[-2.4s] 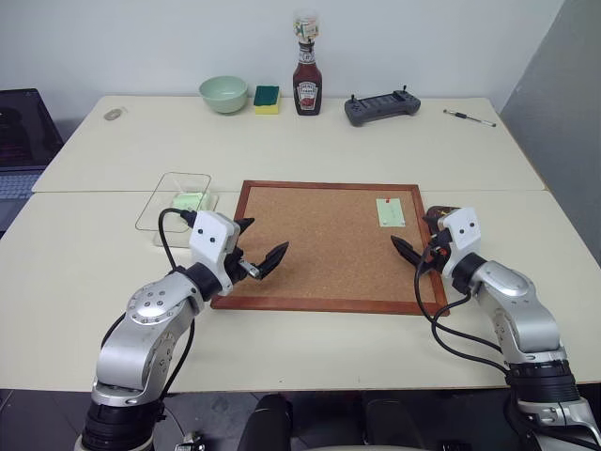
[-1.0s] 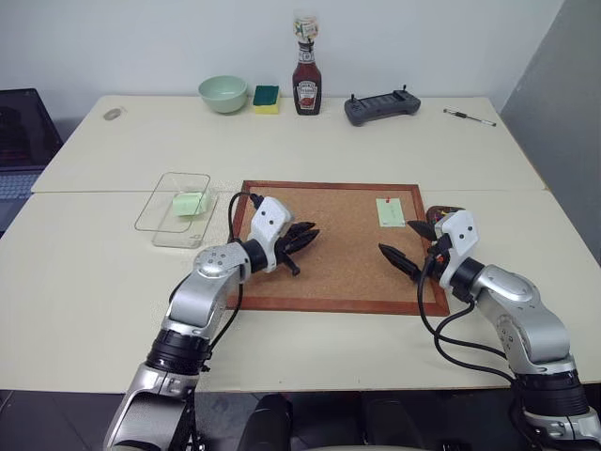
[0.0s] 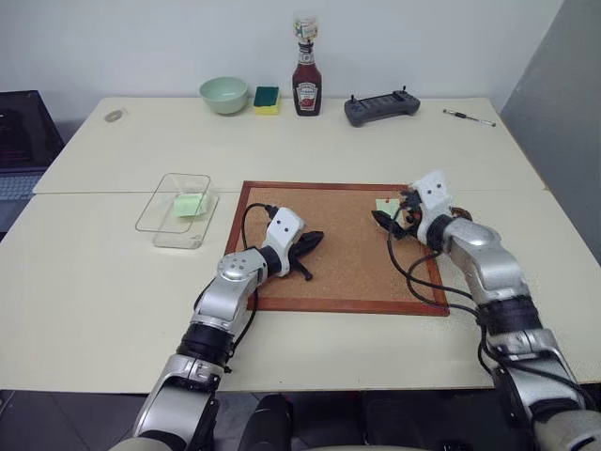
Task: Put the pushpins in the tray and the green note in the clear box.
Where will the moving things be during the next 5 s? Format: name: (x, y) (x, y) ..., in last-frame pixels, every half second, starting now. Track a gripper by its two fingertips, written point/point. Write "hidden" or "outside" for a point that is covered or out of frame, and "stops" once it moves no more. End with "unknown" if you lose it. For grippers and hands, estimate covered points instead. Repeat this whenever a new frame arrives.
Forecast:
red pushpin: (387, 201) hidden hidden hidden hidden hidden hidden hidden (451, 222) hidden hidden
right gripper: (400, 193)/(371, 211) (391, 194)/(375, 202) (385, 197)/(382, 199) (385, 197)/(382, 199) (388, 190)/(385, 192) (430, 193)/(427, 195) (462, 206)/(459, 209) (456, 217)/(450, 222) (456, 213)/(439, 225) (424, 216)/(406, 229) (407, 220)/(397, 229)

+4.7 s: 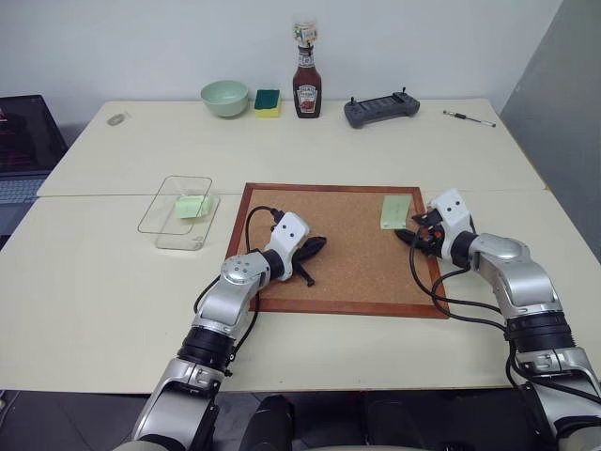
white pushpin: (403, 224) (402, 224) (398, 218) (404, 208) hidden hidden (444, 223) hidden hidden hidden hidden
right gripper: (411, 217)/(393, 231) (405, 223)/(400, 227) (399, 215)/(396, 217) (405, 206)/(403, 208) (467, 211)/(465, 214) (459, 220)/(454, 224) (451, 218)/(433, 230) (401, 222)/(385, 237) (386, 220)/(373, 231) (383, 221)/(377, 226) (378, 213)/(376, 215)

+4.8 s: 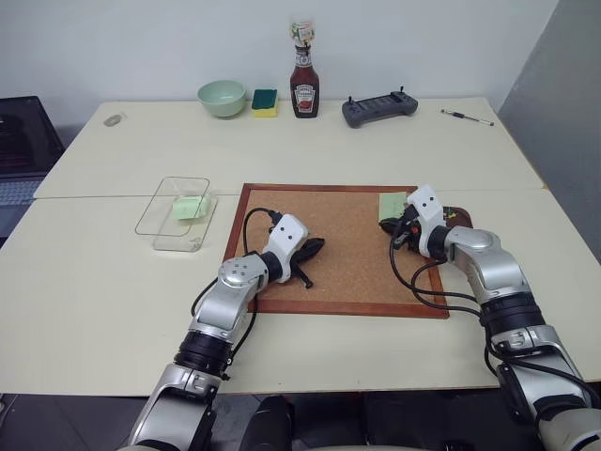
green pushpin: (381, 224) (375, 203) hidden hidden hidden (448, 225) stops
green paper note: (393, 210) (377, 211) (377, 211) (377, 211) (377, 211) (378, 211) (379, 211) (380, 211) (380, 210) (383, 210) (385, 209)
left gripper: (324, 240)/(324, 241) (324, 240)/(325, 241) (324, 239)/(324, 241) (323, 238)/(323, 240) (324, 232)/(325, 234) (325, 231)/(326, 233) (337, 226)/(341, 233) (352, 220)/(360, 234) (366, 215)/(377, 234) (374, 218)/(381, 230) (381, 221)/(385, 227)
right gripper: (380, 222)/(378, 224) (374, 200)/(372, 202) (408, 208)/(406, 210) (441, 216)/(439, 219) (446, 214)/(436, 223) (463, 208)/(440, 225) (464, 214)/(434, 237) (461, 224)/(426, 252) (459, 231)/(418, 264) stops

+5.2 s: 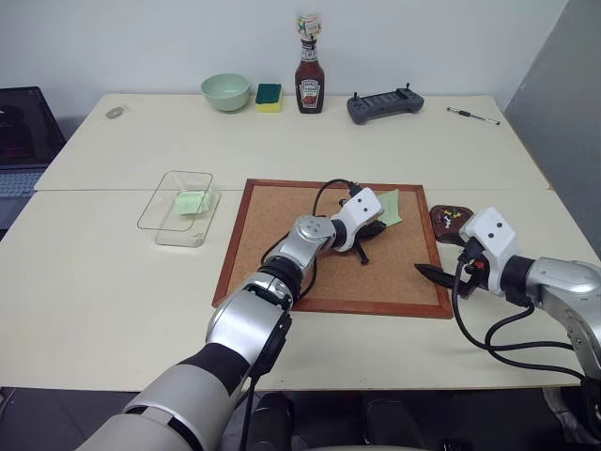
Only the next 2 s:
green paper note: (386, 209) (369, 194) (332, 175) (231, 165) (180, 185)
left gripper: (384, 223)/(387, 225) (368, 199)/(370, 202) (334, 180)/(336, 183) (236, 173)/(239, 176) (179, 180)/(182, 182)
right gripper: (458, 234)/(414, 265) (455, 230)/(410, 261) (413, 218)/(383, 253) (347, 208)/(331, 246) (318, 208)/(306, 248)

